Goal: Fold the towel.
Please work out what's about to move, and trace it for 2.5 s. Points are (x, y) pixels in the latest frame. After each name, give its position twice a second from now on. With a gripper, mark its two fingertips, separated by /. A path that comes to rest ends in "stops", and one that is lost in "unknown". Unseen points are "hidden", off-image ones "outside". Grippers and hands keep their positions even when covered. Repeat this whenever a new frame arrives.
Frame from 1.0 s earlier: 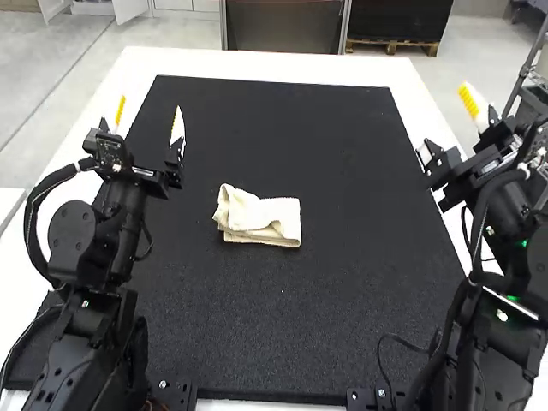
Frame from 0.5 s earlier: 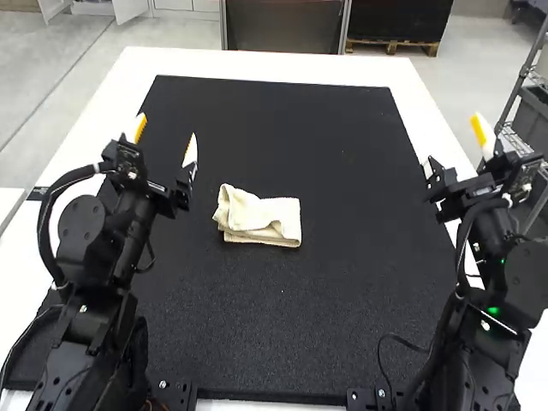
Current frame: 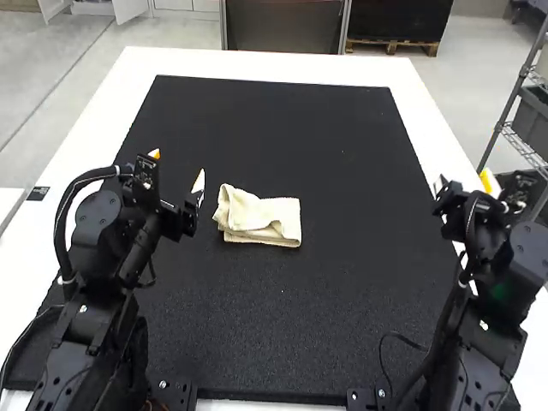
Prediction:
robot's left gripper: (160, 159)/(201, 174) (157, 171)/(198, 181) stops
robot's right gripper: (442, 161)/(487, 167) (418, 177)/(459, 176) (418, 178)/(458, 178) (378, 186)/(416, 175) (378, 204)/(416, 183) (390, 195)/(430, 189)

